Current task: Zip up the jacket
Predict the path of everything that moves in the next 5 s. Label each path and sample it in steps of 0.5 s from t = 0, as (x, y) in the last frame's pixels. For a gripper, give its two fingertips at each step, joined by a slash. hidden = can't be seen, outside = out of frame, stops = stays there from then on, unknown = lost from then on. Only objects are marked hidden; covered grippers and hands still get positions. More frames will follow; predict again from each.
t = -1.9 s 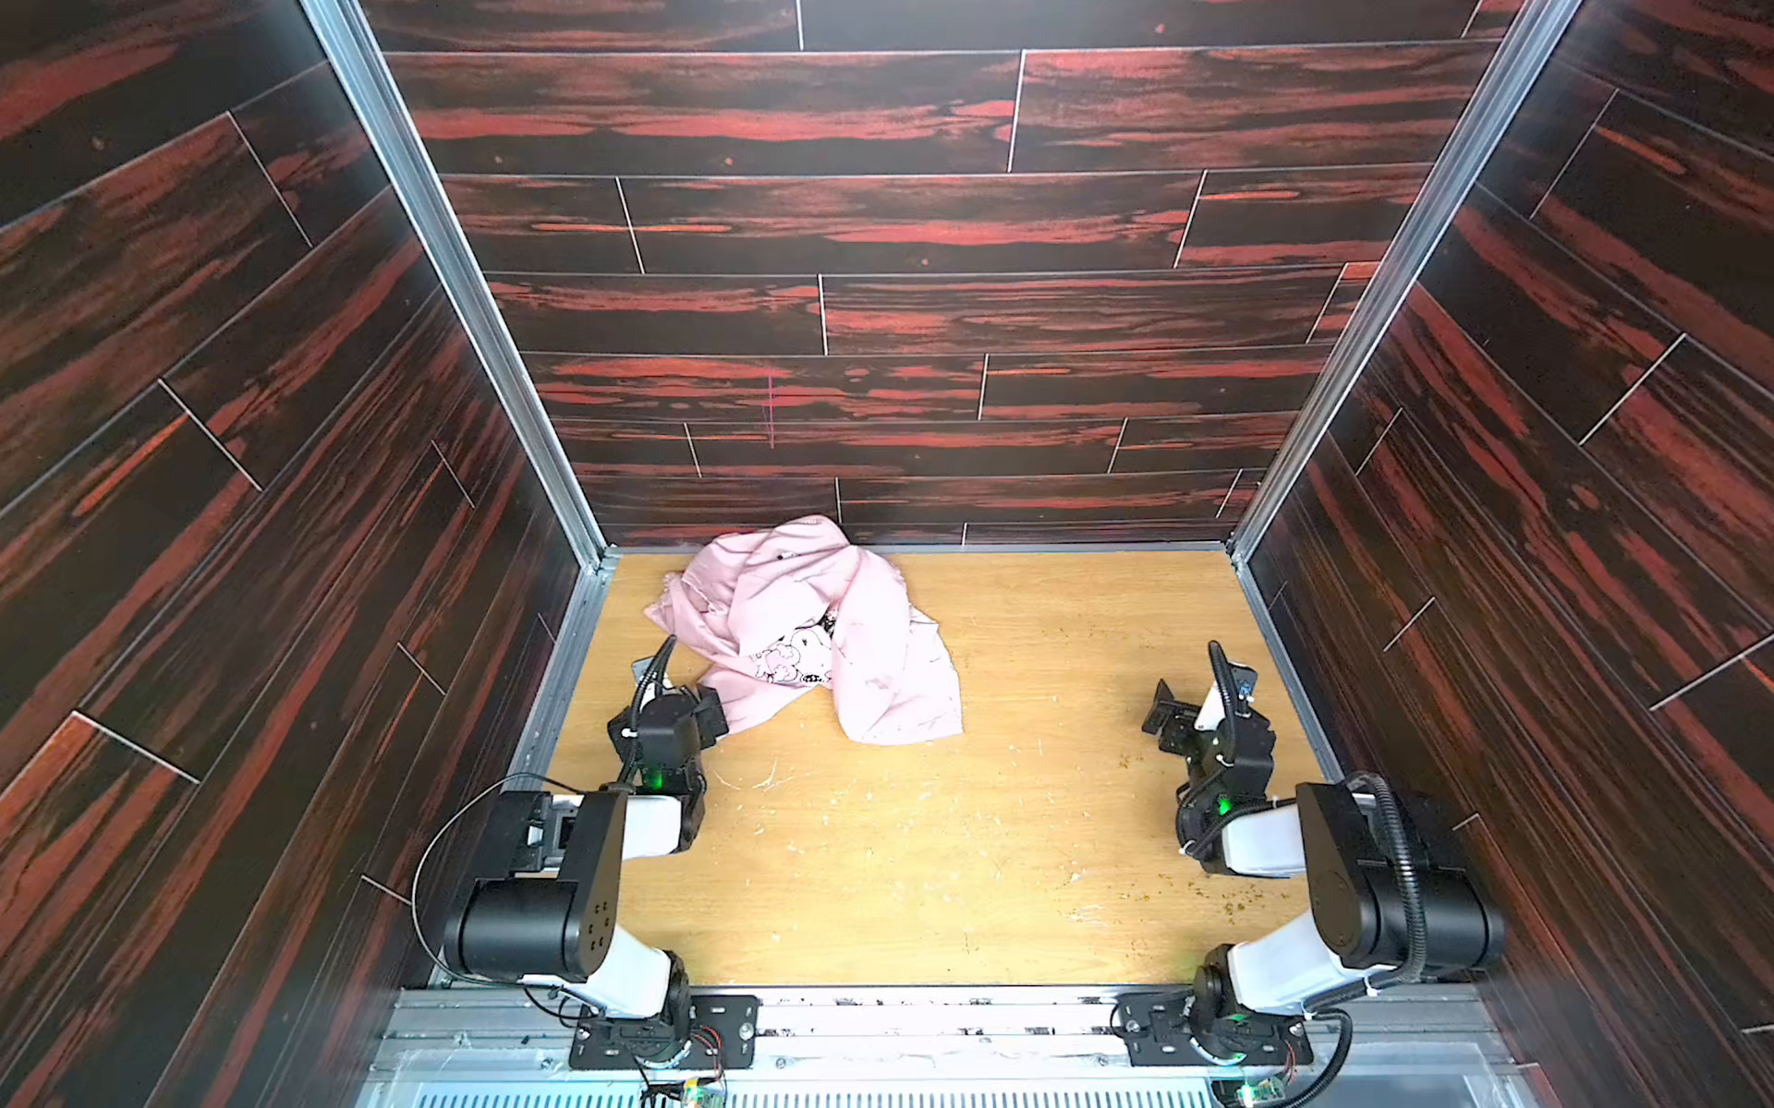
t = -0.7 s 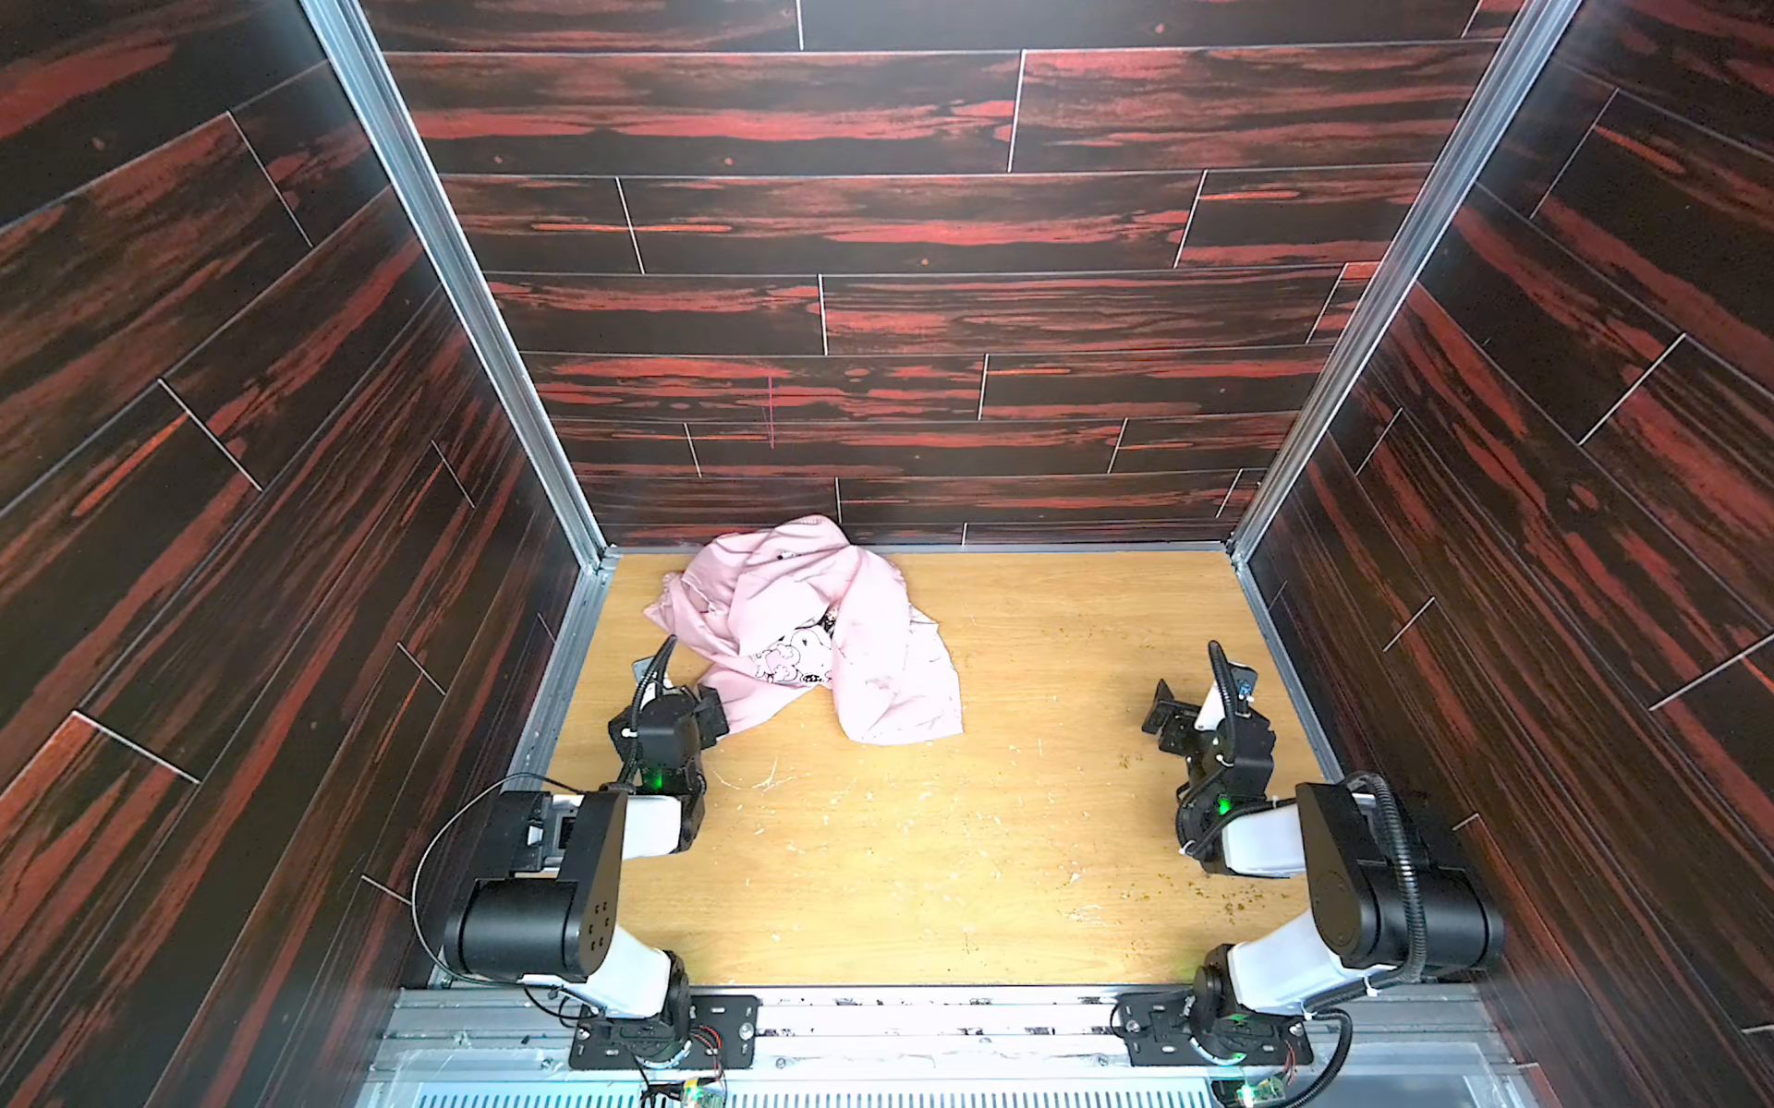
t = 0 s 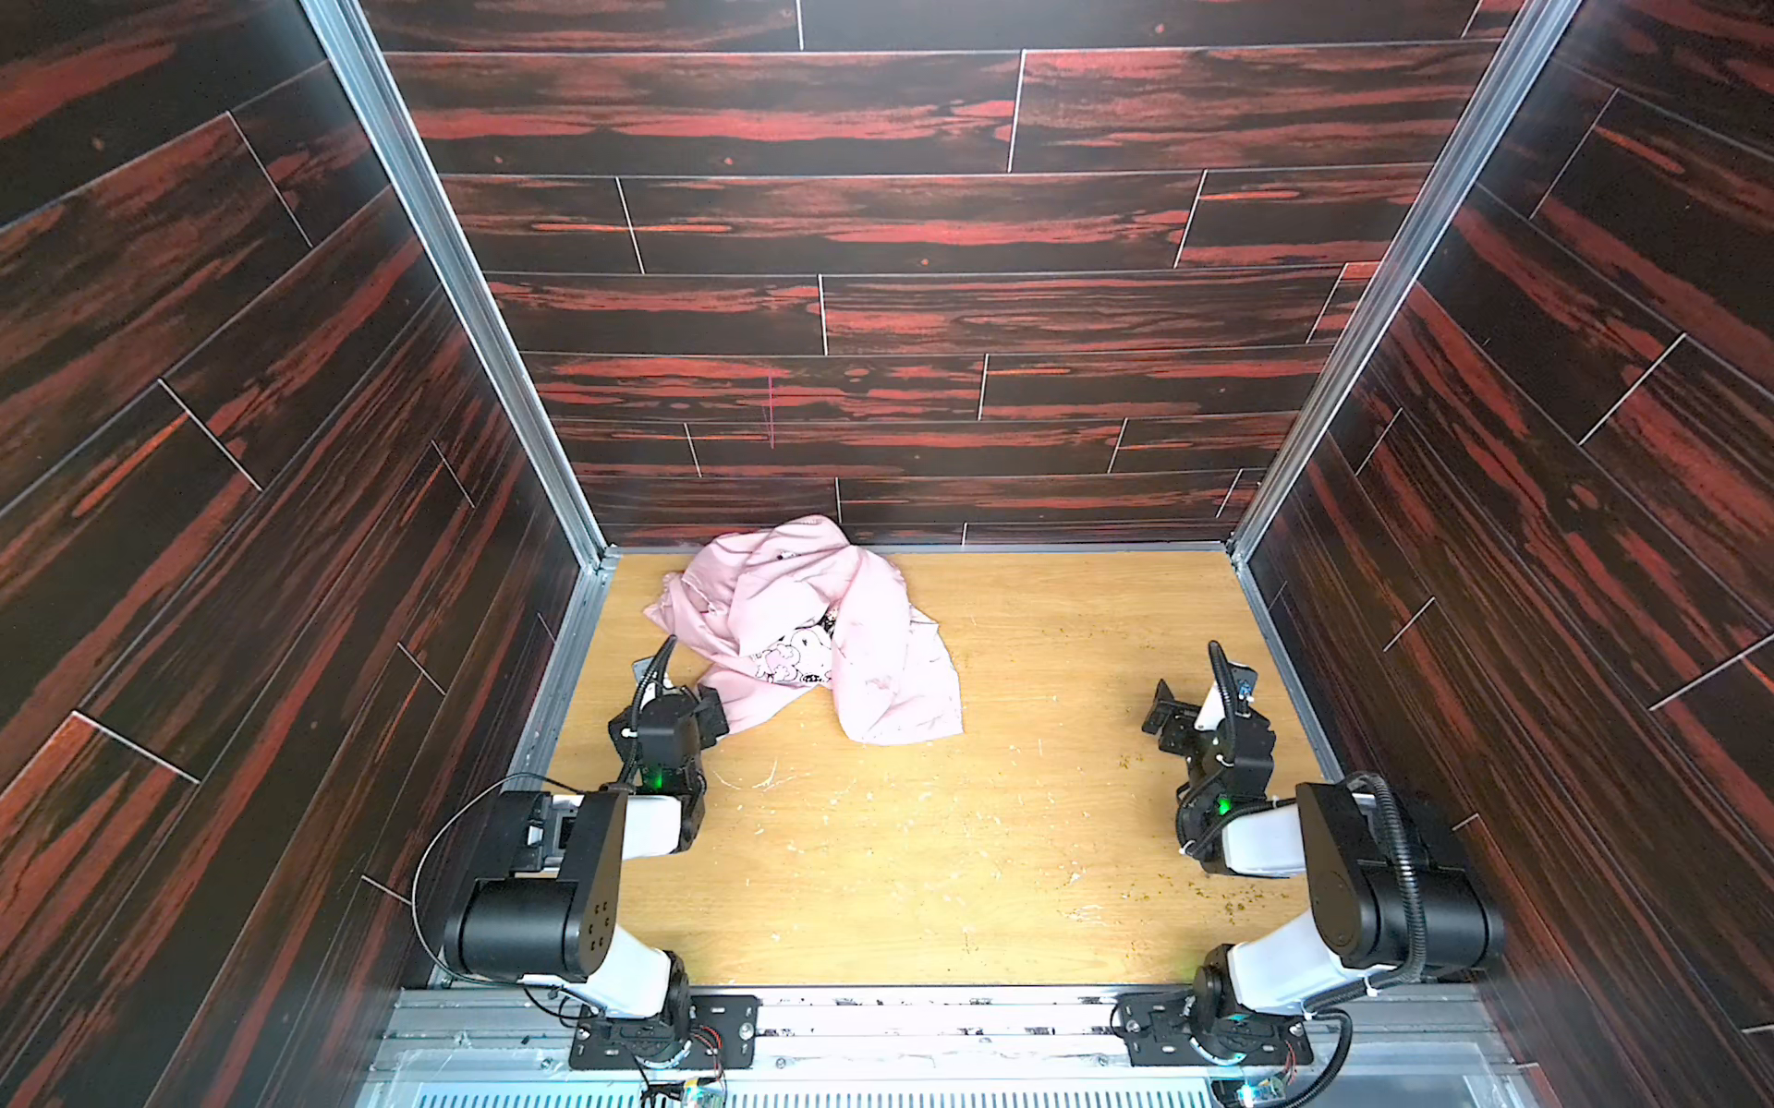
pink jacket: (815, 629) (815, 629) (815, 629) (815, 629) (815, 629) (810, 625) (782, 631) (771, 651) (771, 668) stops
robot's left gripper: (632, 710)/(698, 689) (606, 691)/(675, 663) (586, 636)/(648, 589) (694, 637)/(741, 595) (822, 673)/(873, 642) (876, 679)/(877, 678) (821, 613)/(824, 612) (768, 716)/(770, 714) (741, 774)/(800, 737) (726, 746)/(786, 715) (746, 711)/(805, 689)
robot's right gripper: (1162, 683)/(1229, 698) (1169, 686)/(1237, 703) (1204, 598)/(1266, 630) (1117, 547)/(1155, 573) (950, 630)/(992, 646) (952, 632)/(992, 651) (935, 625)/(973, 646) (880, 625)/(912, 644) (867, 630)/(902, 648) (878, 641)/(915, 659) (887, 654)/(925, 672)

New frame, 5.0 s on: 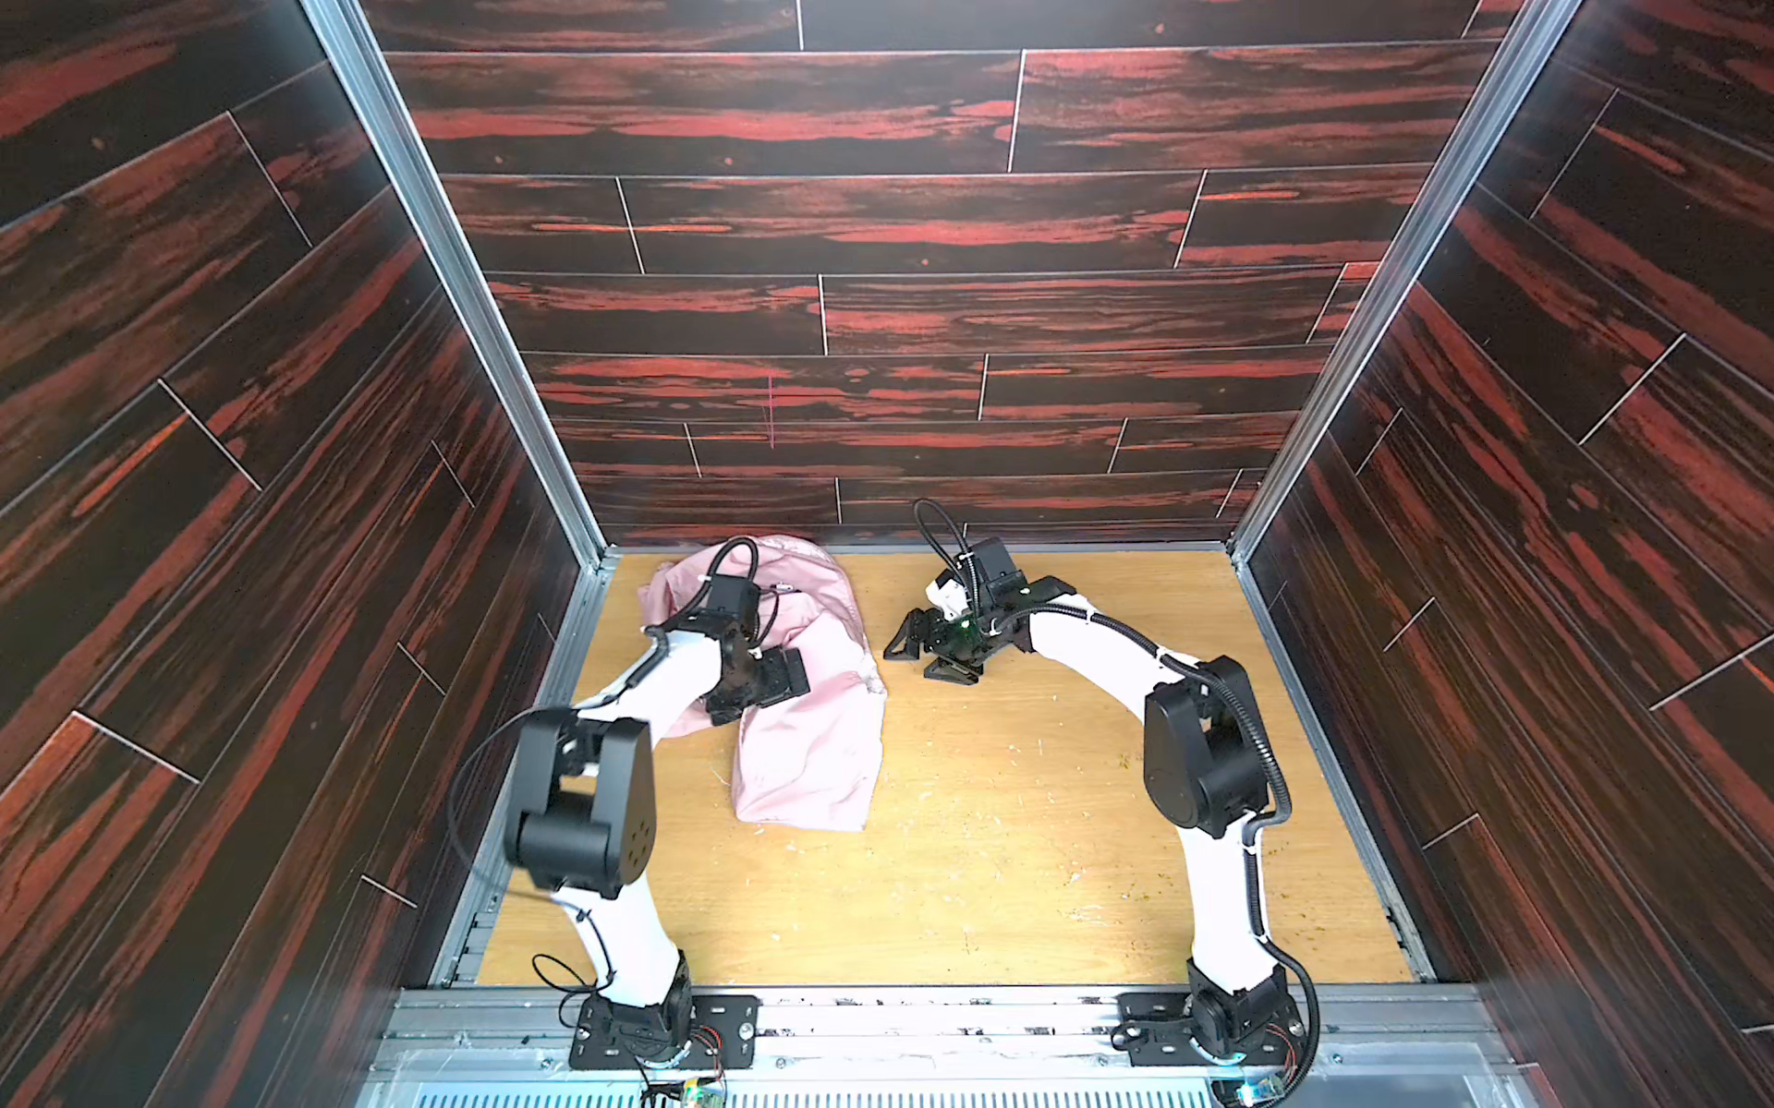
pink jacket: (771, 668) (771, 668) (755, 688) (759, 716) (759, 743) (755, 766) (763, 746) (805, 669) (842, 651) (844, 686) (843, 695)
robot's left gripper: (746, 711)/(805, 689) (781, 674)/(784, 673) (746, 683)/(749, 682) (737, 742)/(740, 741) (738, 785)/(741, 783) (736, 812)/(739, 810) (730, 789)/(733, 787) (730, 660)/(733, 658) (756, 589)/(759, 587) (690, 651)/(738, 627) (700, 773)/(745, 729)
robot's right gripper: (887, 654)/(925, 672) (890, 632)/(928, 655) (848, 581)/(876, 611) (836, 611)/(865, 643) (826, 639)/(859, 664) (805, 658)/(827, 673) (834, 649)/(835, 650) (949, 575)/(950, 576) (937, 674)/(942, 676) (944, 636)/(982, 647) (973, 613)/(1006, 632)

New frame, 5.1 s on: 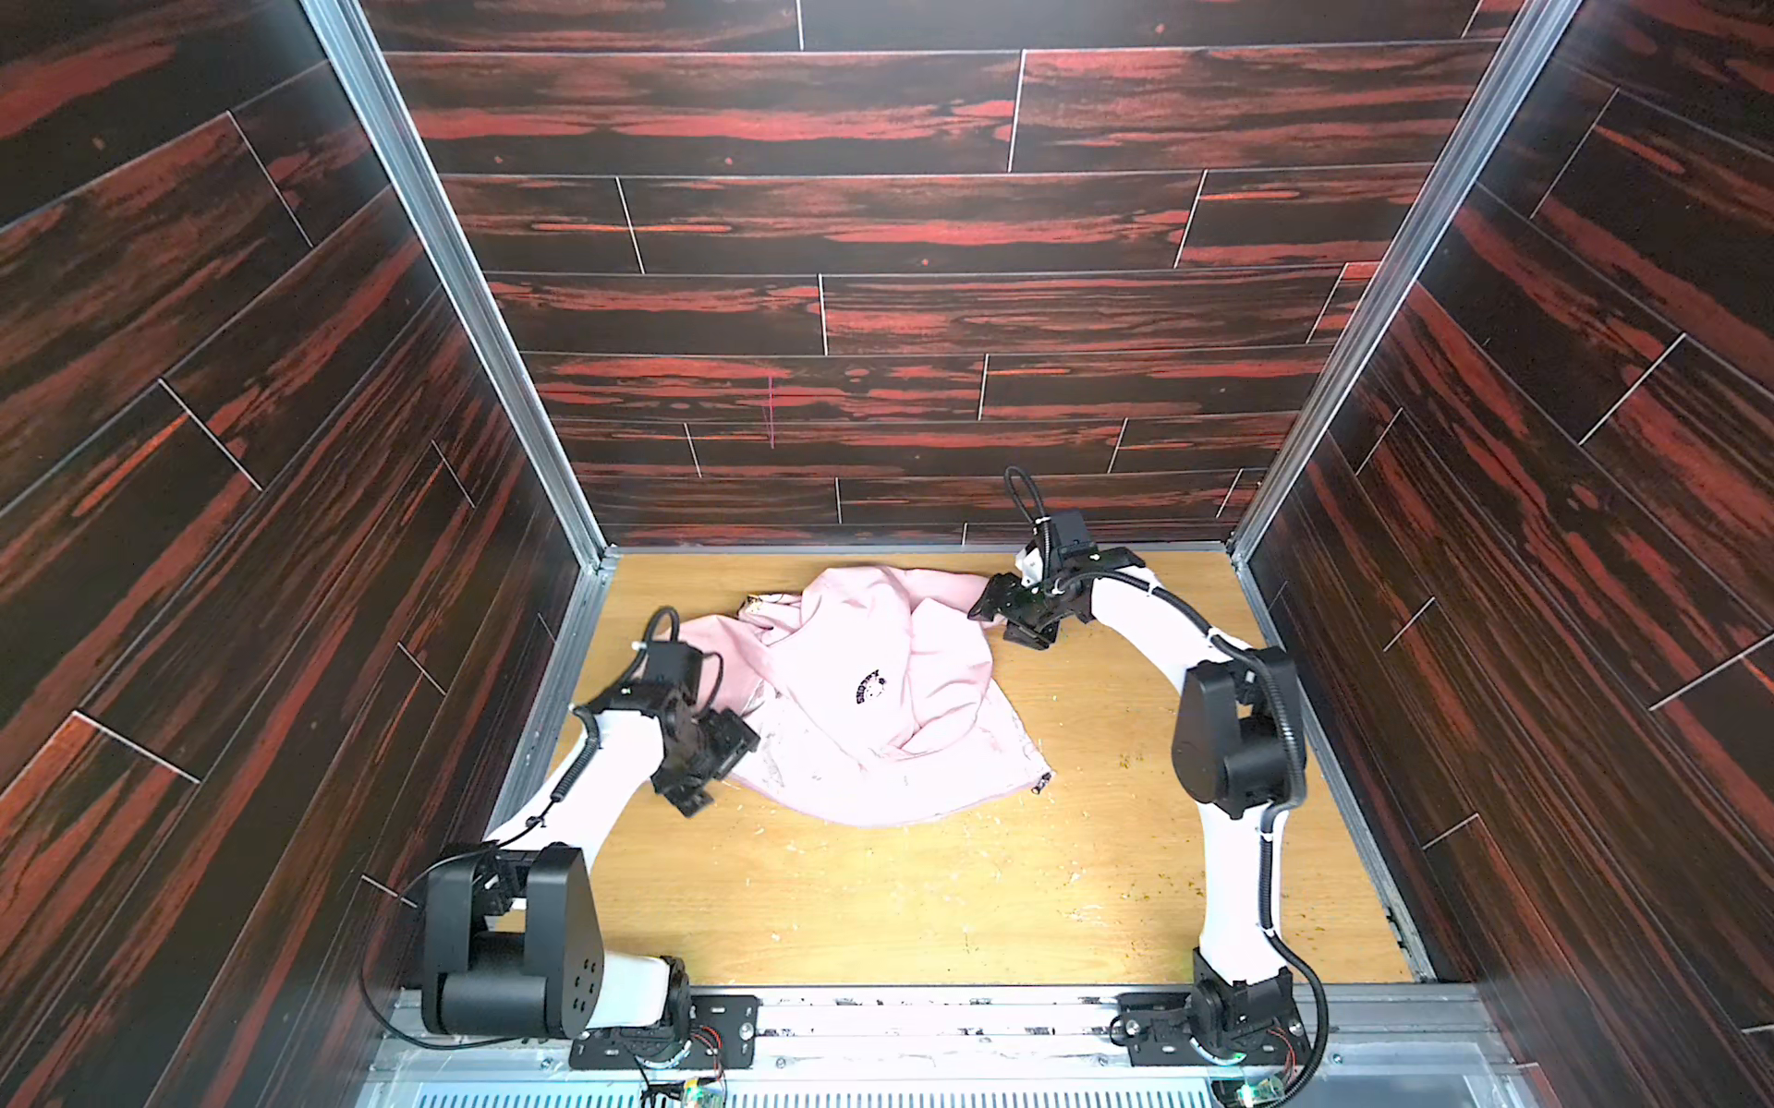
pink jacket: (843, 695) (846, 692) (849, 694) (855, 704) (856, 706) (856, 706) (863, 689) (869, 675) stops
robot's left gripper: (712, 797)/(752, 750) (733, 770)/(762, 731) (749, 695)/(750, 693) (747, 634)/(756, 624) (719, 677)/(751, 643) (774, 749)/(801, 718) (783, 688)/(785, 686) (774, 625)/(776, 623) (743, 645)/(769, 616) (766, 705)/(794, 673) (790, 709)/(818, 679)
robot's right gripper: (970, 615)/(1003, 635) (965, 646)/(988, 661) (968, 712)/(969, 713) (929, 721)/(950, 727) (1003, 651)/(1034, 666) (987, 701)/(1005, 711) (1008, 691)/(1009, 691) (1070, 622)/(1071, 623) (1106, 590)/(1134, 602) (997, 646)/(1030, 655) (926, 701)/(952, 705)

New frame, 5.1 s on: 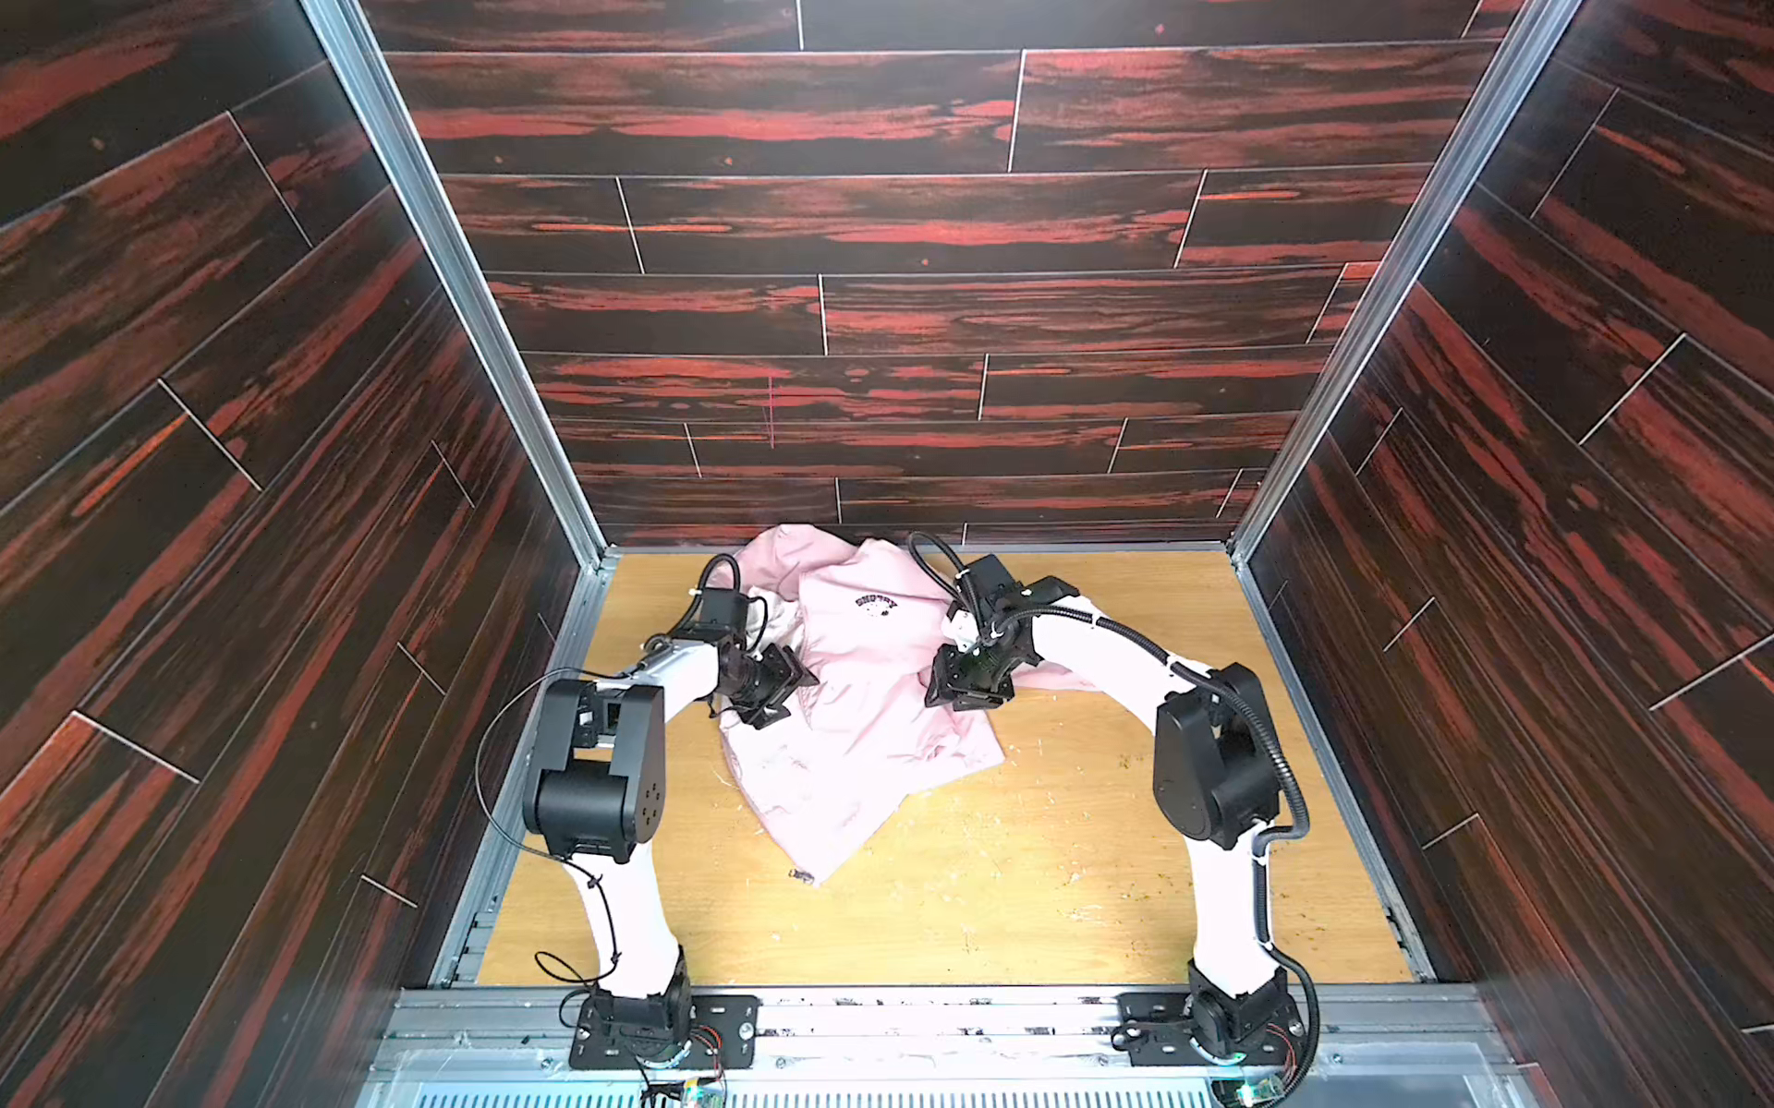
robot's left gripper: (791, 711)/(819, 682) (808, 702)/(821, 689) (825, 671)/(848, 650) (865, 675)/(892, 653) (881, 693)/(903, 672) (890, 689)/(899, 681) (892, 648)/(901, 641) (874, 704)/(891, 688) (879, 697)/(895, 680) (880, 696)/(895, 678) (887, 667)/(892, 662)
robot's right gripper: (927, 703)/(953, 707) (934, 721)/(935, 722) (983, 693)/(984, 694) (1016, 638)/(1026, 652) (1034, 701)/(1058, 724) (1004, 718)/(1013, 727) (992, 714)/(1002, 724) (1011, 717)/(1030, 735) (1013, 731)/(1036, 753) (1000, 727)/(1006, 733) (966, 716)/(966, 717)

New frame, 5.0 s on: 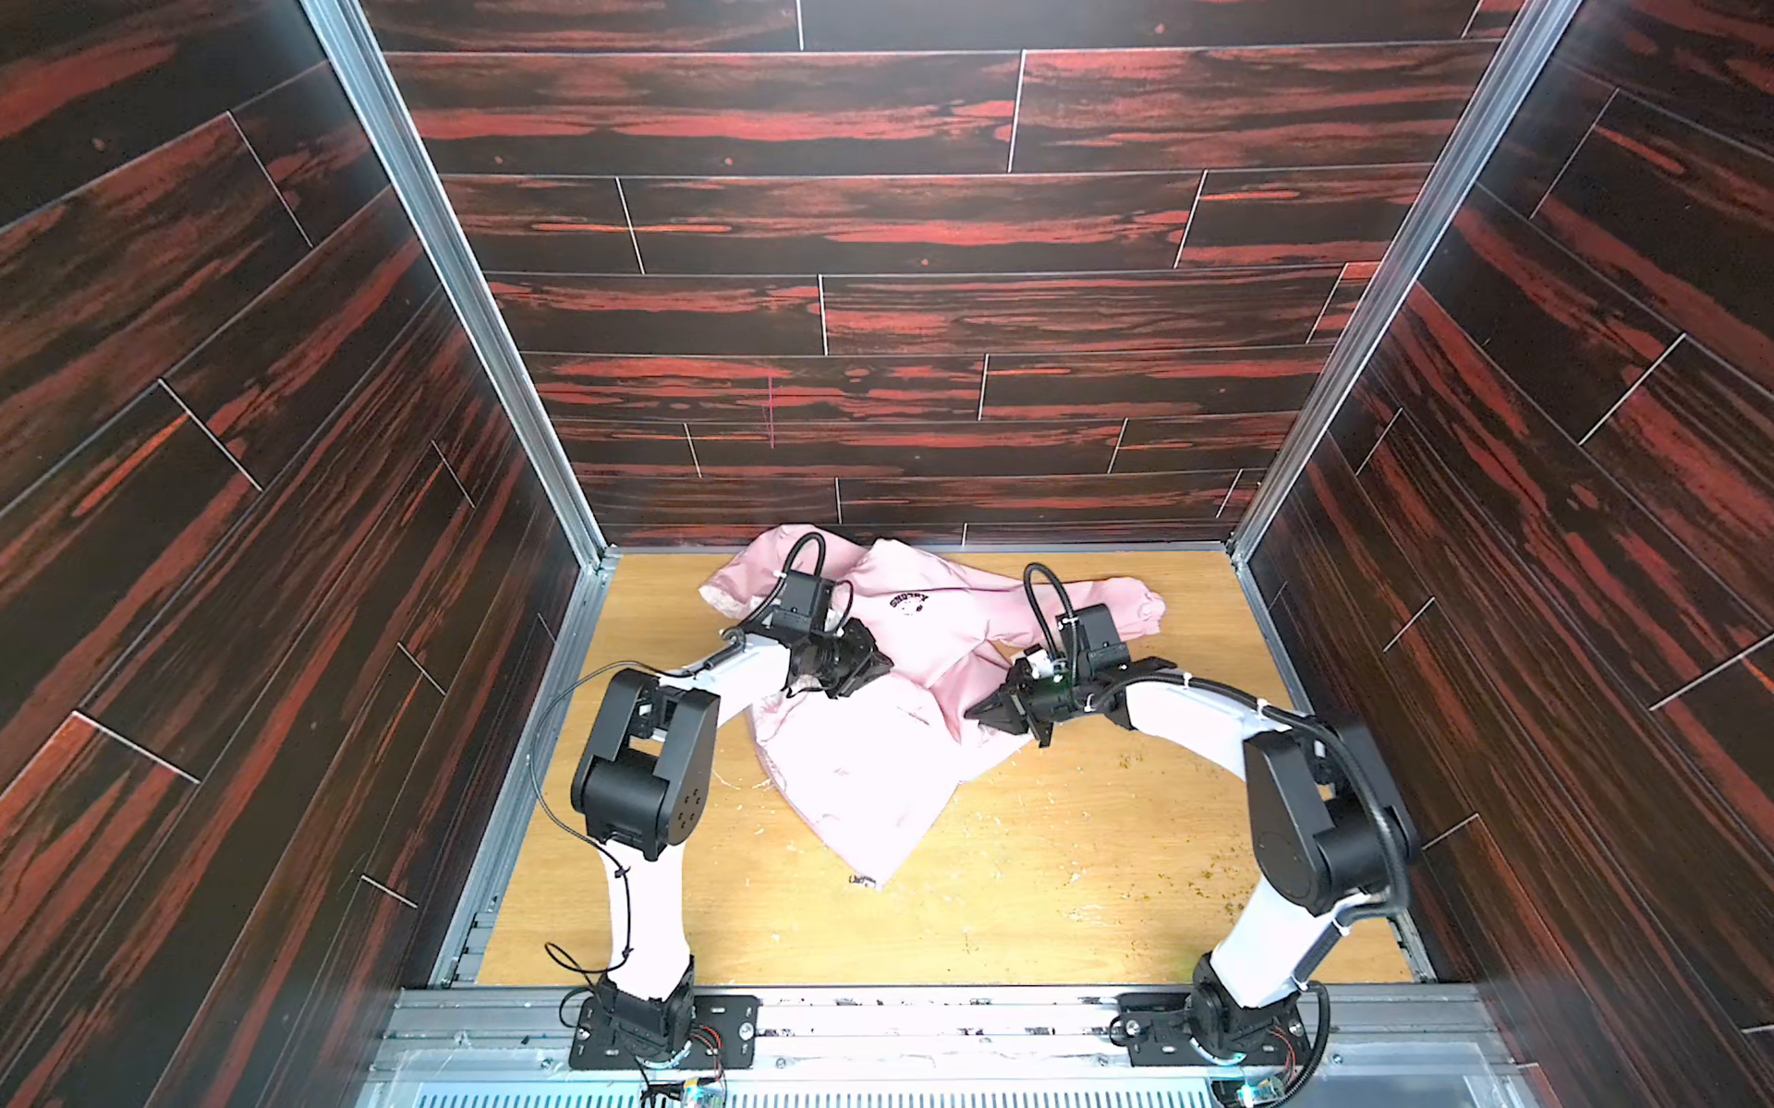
pink jacket: (898, 673) (896, 675) (898, 673) (898, 673) (895, 673) (890, 673) (890, 673) (890, 673) (894, 664) (915, 647) (934, 634)
robot's left gripper: (887, 667)/(892, 662) (879, 633)/(881, 631) (858, 658)/(876, 644) (750, 727)/(782, 702) (761, 762)/(781, 745) (717, 723)/(737, 696) (677, 742)/(688, 710) (668, 751)/(674, 718) (699, 748)/(708, 711) (743, 688)/(757, 650) (832, 668)/(848, 639)
robot's right gripper: (966, 716)/(966, 717) (976, 724)/(977, 725) (1023, 704)/(1023, 705) (1054, 704)/(1083, 725) (901, 724)/(929, 717) (793, 768)/(820, 752) (760, 812)/(785, 793) (786, 811)/(791, 807) (780, 791)/(781, 790) (892, 705)/(893, 705) (943, 687)/(944, 687)

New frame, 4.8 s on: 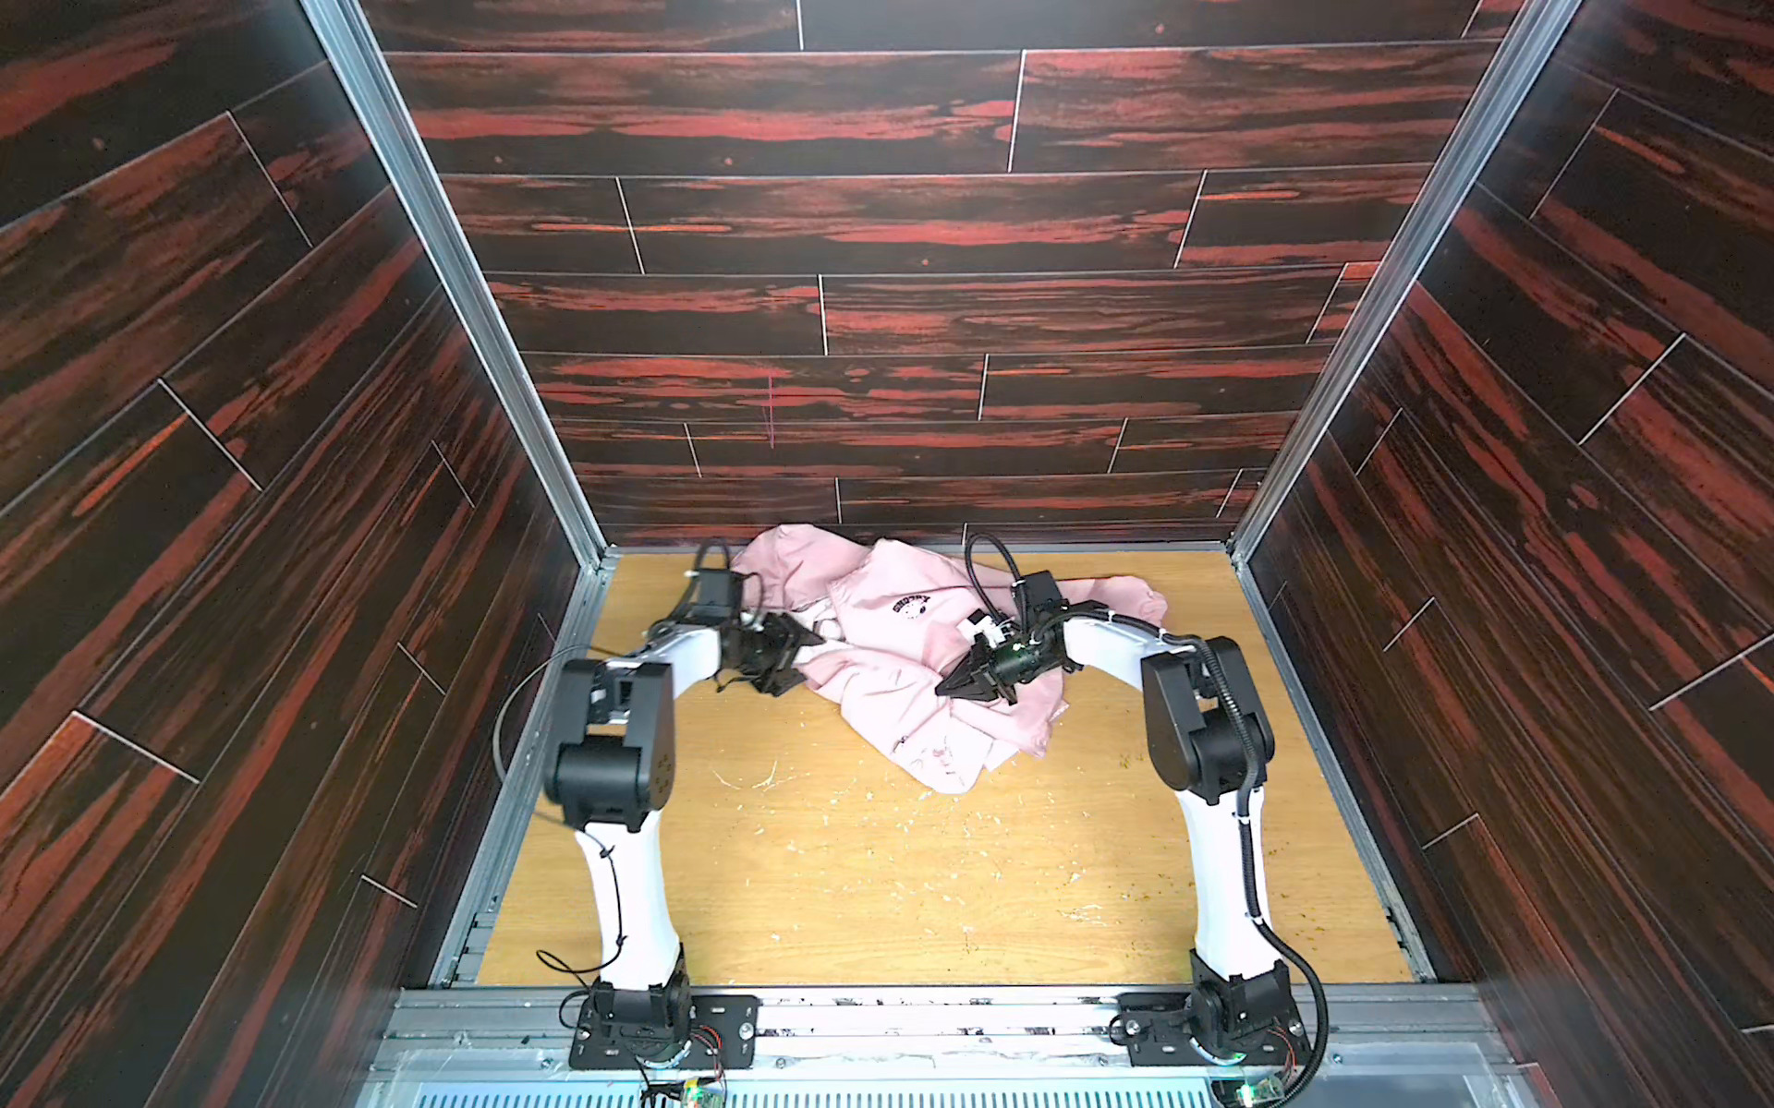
robot's left gripper: (806, 675)/(823, 641) (828, 645)/(830, 642) (822, 626)/(824, 623) (814, 622)/(815, 619) (803, 607)/(805, 604) (814, 605)/(816, 602) (799, 619)/(837, 576) (736, 737)/(773, 691) (771, 793)/(793, 750) (795, 777)/(802, 760) (799, 726)/(800, 725)
robot's right gripper: (936, 692)/(937, 693) (946, 692)/(947, 692) (987, 621)/(1010, 630) (1000, 657)/(1024, 663) (944, 717)/(967, 722) (938, 675)/(967, 684) (889, 641)/(915, 649) (828, 672)/(852, 675) (822, 710)/(844, 710) (826, 712)/(844, 713) (855, 695)/(870, 700)

